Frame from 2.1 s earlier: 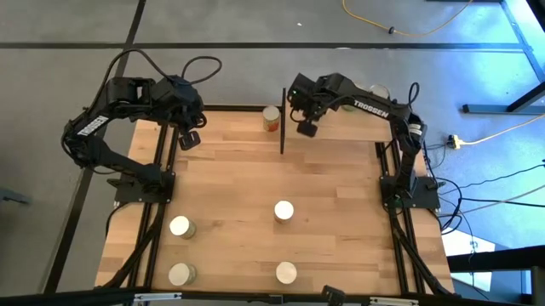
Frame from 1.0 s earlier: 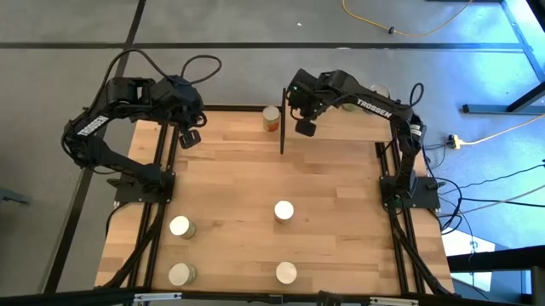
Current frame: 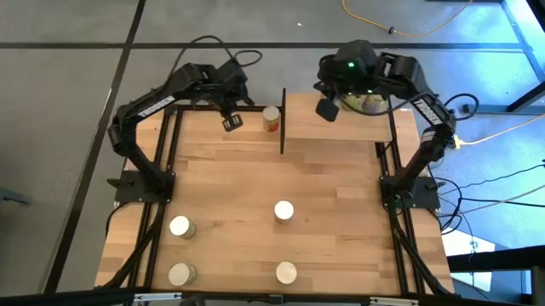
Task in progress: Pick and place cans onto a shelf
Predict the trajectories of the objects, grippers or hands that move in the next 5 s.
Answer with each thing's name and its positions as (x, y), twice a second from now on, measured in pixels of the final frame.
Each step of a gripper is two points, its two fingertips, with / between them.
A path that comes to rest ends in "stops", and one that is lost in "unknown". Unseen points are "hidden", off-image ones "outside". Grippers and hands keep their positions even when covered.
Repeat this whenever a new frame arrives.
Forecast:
red-orange labelled can: (271, 118) (271, 118) (271, 118) (271, 118) (271, 118) (271, 118) (271, 119) (268, 124) (257, 135) (243, 148) (242, 145)
robot's left gripper: (235, 109)/(235, 109) (248, 112)/(250, 114) (259, 110)/(261, 111) (262, 109)/(264, 110) (264, 111)/(266, 112) (263, 112)/(265, 112) (263, 112)/(265, 113) (262, 115)/(262, 115) (243, 129)/(243, 129) (237, 140)/(237, 140) (239, 136)/(239, 136)

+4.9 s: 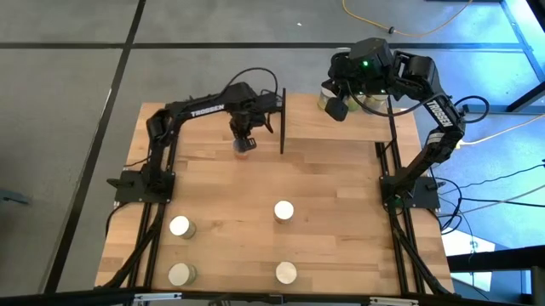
red-orange labelled can: (241, 147) (248, 137) (263, 123) (287, 117) (296, 122) (297, 122) (288, 148) (276, 168) (273, 175) stops
robot's left gripper: (239, 137)/(239, 137) (239, 130)/(239, 130) (251, 110)/(251, 110) (276, 104)/(276, 104) (286, 110)/(286, 110) (288, 110)/(288, 110) (281, 135)/(281, 135) (272, 156)/(272, 156) (269, 166)/(269, 167) stops

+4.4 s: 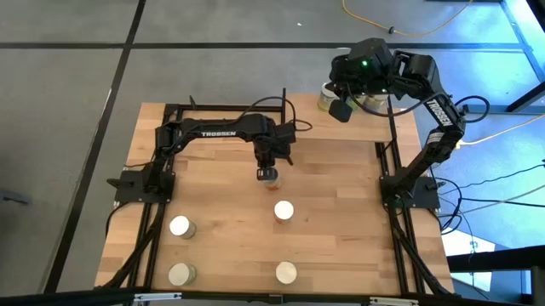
red-orange labelled can: (272, 178) (272, 178) (272, 178) (272, 178) (272, 178) (272, 178) (272, 178) (272, 177) (272, 174) (272, 171) (279, 157)
robot's left gripper: (270, 167)/(270, 167) (272, 165)/(272, 167) (269, 155)/(269, 156) (255, 123)/(255, 123) (226, 101)/(226, 101) (217, 101)/(217, 101) (222, 117)/(222, 117) stops
robot's right gripper: (326, 88)/(326, 87) (327, 89)/(327, 88) (326, 100)/(326, 99) (319, 124)/(319, 124) (296, 145)/(295, 142) (284, 172)/(281, 167) (283, 180)/(280, 176) (281, 181)/(278, 178) (278, 182)/(276, 179) (276, 177)/(276, 177) (269, 170)/(269, 170)

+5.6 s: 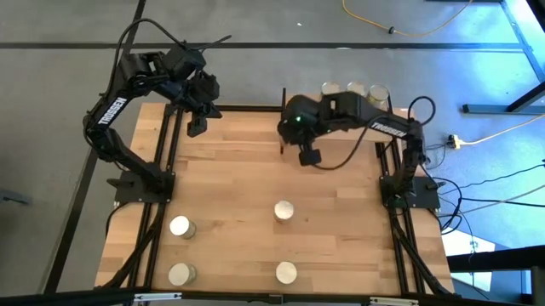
red-orange labelled can: (290, 134) (297, 120) (296, 117) (295, 115) (295, 114) hidden hidden hidden hidden (295, 98) (295, 98)
robot's left gripper: (222, 117)/(222, 117) (222, 117)/(222, 117) (222, 117)/(222, 117) (222, 117)/(222, 117) (222, 117)/(222, 117) (221, 116)/(221, 116) (221, 116)/(221, 116) (221, 116)/(221, 116) (219, 110)/(219, 110) (218, 106)/(219, 109) (224, 124)/(224, 128)
robot's right gripper: (290, 138)/(290, 138) (299, 113)/(299, 113) (295, 118)/(295, 118) (296, 113)/(296, 110) (296, 125)/(295, 121) (294, 129)/(294, 129) (297, 115)/(297, 115) (300, 104)/(300, 104) (297, 115)/(297, 115) (302, 121)/(302, 121) (312, 122)/(312, 122)

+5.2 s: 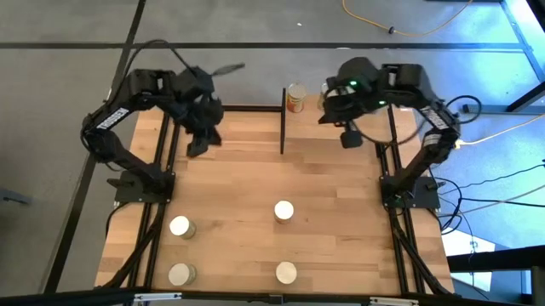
pale green labelled can: (182, 227) (182, 227) (182, 227) (182, 227) (182, 227) (182, 227) (185, 227) (189, 227) (218, 208) (252, 182) (259, 181)
robot's left gripper: (222, 142)/(221, 146) (188, 185)/(187, 189) (170, 200)/(169, 204) (181, 211)/(180, 215) (180, 215)/(179, 219) (182, 214)/(181, 218) (182, 215)/(182, 218) (188, 214)/(188, 214) (212, 197)/(212, 197) (250, 167)/(250, 167) (259, 170)/(259, 170)
robot's right gripper: (319, 123)/(319, 123) (332, 126)/(332, 126) stops

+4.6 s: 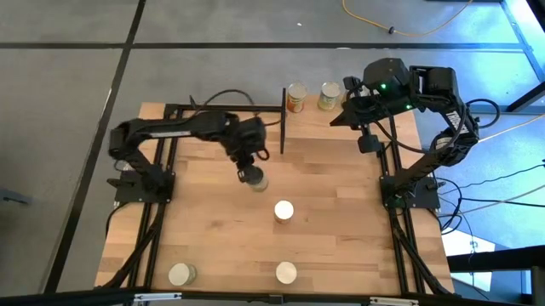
robot's left gripper: (253, 167)/(253, 167) (259, 170)/(259, 170) (260, 167)/(261, 169) (258, 159)/(259, 161) (249, 132)/(249, 133) (226, 121)/(226, 121) (218, 119)/(218, 119) (211, 119)/(211, 119) stops
robot's right gripper: (331, 125)/(331, 125) (331, 125)/(331, 125) (331, 125)/(331, 125) (331, 125)/(331, 125) (310, 138)/(310, 138) (282, 165)/(281, 163) (273, 176)/(269, 171) (271, 186)/(265, 182) (269, 185)/(264, 181) (267, 183)/(264, 181) (264, 181)/(264, 181)

